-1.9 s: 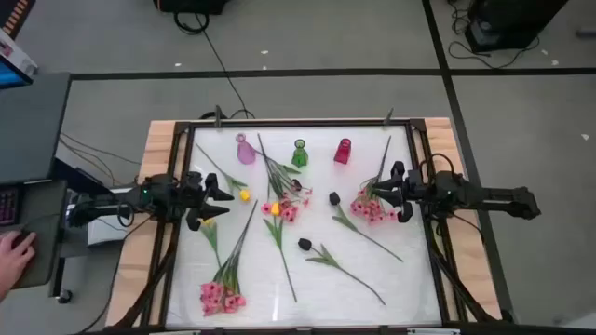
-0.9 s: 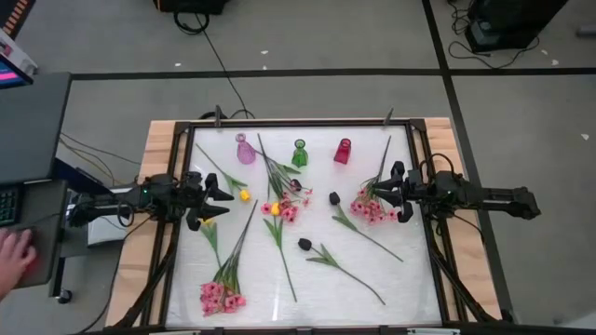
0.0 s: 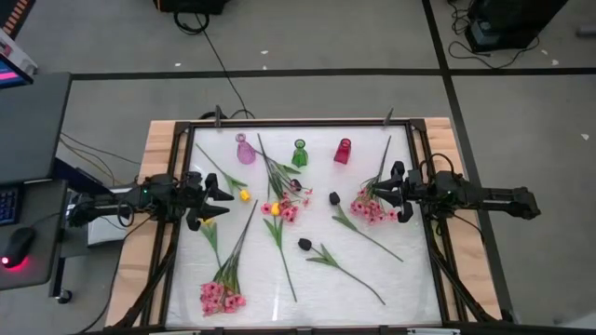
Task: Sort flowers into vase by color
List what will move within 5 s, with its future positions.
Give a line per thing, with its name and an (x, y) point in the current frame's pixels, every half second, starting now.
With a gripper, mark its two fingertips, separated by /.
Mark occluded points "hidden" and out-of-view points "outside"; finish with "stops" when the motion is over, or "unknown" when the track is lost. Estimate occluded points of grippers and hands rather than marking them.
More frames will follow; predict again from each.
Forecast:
robot's left gripper: (234, 200)/(230, 212) (234, 200)/(230, 212) (234, 200)/(230, 212) (234, 200)/(230, 212) (234, 200)/(230, 212) (235, 200)/(230, 210) (235, 202)/(230, 207) (233, 202)/(229, 200) (216, 180)/(216, 184) (219, 168)/(220, 182) (226, 162)/(226, 178)

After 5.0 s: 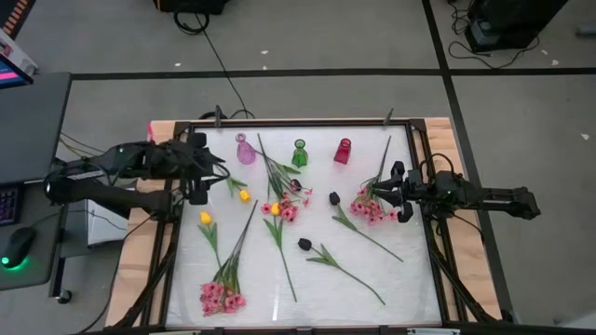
robot's left gripper: (226, 162)/(226, 178) (210, 163)/(213, 178) (193, 193)/(204, 197) (192, 206)/(205, 209) (203, 221)/(217, 222) (214, 228)/(228, 229) (211, 233)/(225, 232) (204, 235)/(218, 233) (202, 238)/(215, 234) (204, 237)/(214, 233) (210, 235)/(213, 234)

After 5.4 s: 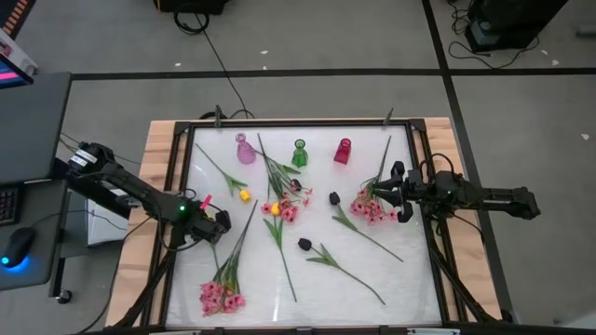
yellow tulip: (212, 243) (217, 237) (222, 230) (225, 211) (227, 188) (229, 163) (229, 124) (229, 91) (231, 89) (233, 93) (234, 92)
robot's left gripper: (211, 234)/(213, 234) (215, 233)/(217, 233) (223, 225)/(225, 224) (231, 211)/(233, 210) (233, 181)/(234, 181) (232, 146)/(233, 146) (231, 106)/(232, 107) (231, 77)/(233, 78) (238, 76)/(240, 77) stops

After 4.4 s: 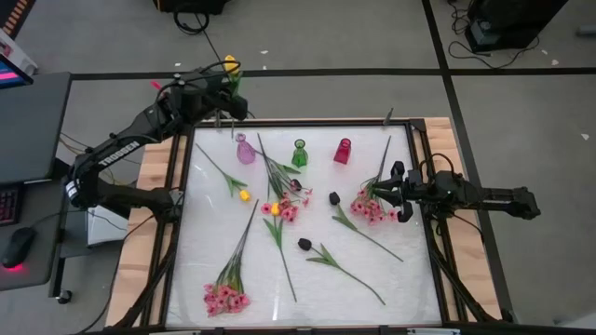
yellow tulip: (233, 93) (234, 92) (235, 92) (236, 92) (236, 95) (237, 97) (235, 96) (233, 94) (235, 100) (238, 112) (240, 123)
robot's left gripper: (236, 82)/(237, 83) (237, 77)/(239, 78) (237, 80)/(238, 81) (239, 82)/(241, 83) (239, 85)/(240, 86) (238, 87)/(240, 87) (236, 85)/(237, 86) (234, 84)/(235, 85) (242, 97)/(244, 98) (244, 105)/(245, 106) (238, 114)/(241, 115)

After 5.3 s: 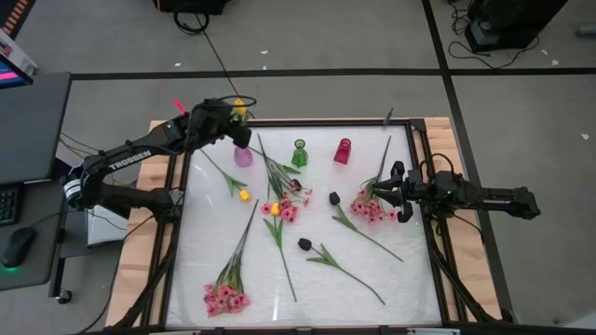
robot's left gripper: (233, 116)/(242, 121) (225, 129)/(235, 136) (209, 150)/(219, 158) (200, 174)/(206, 185) (210, 209)/(216, 217) (241, 218)/(250, 220) (272, 233)/(283, 231) (276, 239)/(287, 234) (272, 234)/(283, 230) stops

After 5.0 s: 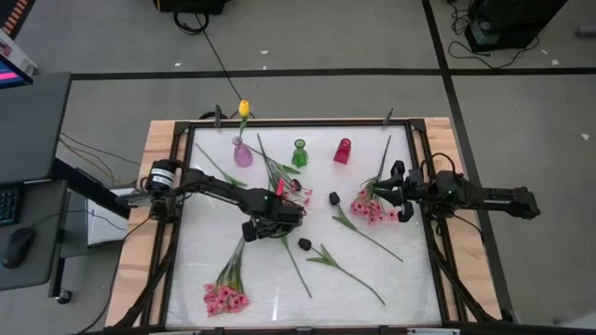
yellow tulip: (287, 247) (285, 247) (284, 246) (281, 245) (278, 239) (270, 217) (253, 176) (236, 135) (221, 109) stops
robot's left gripper: (272, 233)/(283, 230) (275, 232)/(280, 230) (280, 231)/(280, 231) (278, 230)/(279, 230) (278, 226)/(278, 226) (275, 199)/(276, 199) (260, 158)/(260, 158) (239, 120)/(239, 121) (222, 92)/(223, 92) (218, 94)/(219, 94) (219, 100)/(219, 100)

